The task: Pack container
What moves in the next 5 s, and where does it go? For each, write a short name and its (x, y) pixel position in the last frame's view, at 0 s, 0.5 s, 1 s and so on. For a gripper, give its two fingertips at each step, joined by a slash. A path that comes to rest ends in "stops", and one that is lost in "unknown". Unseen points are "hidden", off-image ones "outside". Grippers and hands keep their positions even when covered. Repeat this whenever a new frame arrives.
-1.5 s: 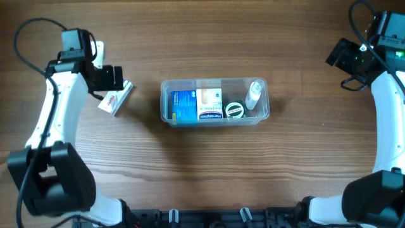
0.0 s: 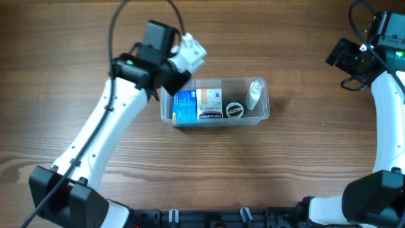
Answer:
robot's left gripper: (177, 67)/(185, 77) (193, 93)/(197, 107) (199, 99)/(199, 99) (203, 110)/(203, 110) (170, 44)/(204, 75) (75, 145)/(119, 153) (83, 147)/(126, 155) (143, 117)/(174, 126) (133, 123)/(162, 129) (121, 121)/(151, 124) (121, 121)/(151, 124)
robot's right gripper: (335, 56)/(367, 73) (335, 56)/(367, 73) (335, 56)/(367, 73) (335, 56)/(367, 73) (335, 56)/(367, 73) (336, 56)/(367, 73) (336, 56)/(367, 73) (335, 56)/(367, 73) (335, 56)/(367, 73) (335, 56)/(367, 73) (335, 66)/(376, 80)

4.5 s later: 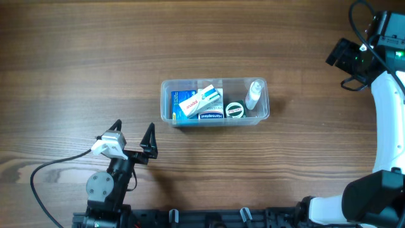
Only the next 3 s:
robot's right gripper: (335, 56)/(367, 73) (335, 66)/(376, 80) (313, 108)/(345, 109) (282, 118)/(315, 115) stops

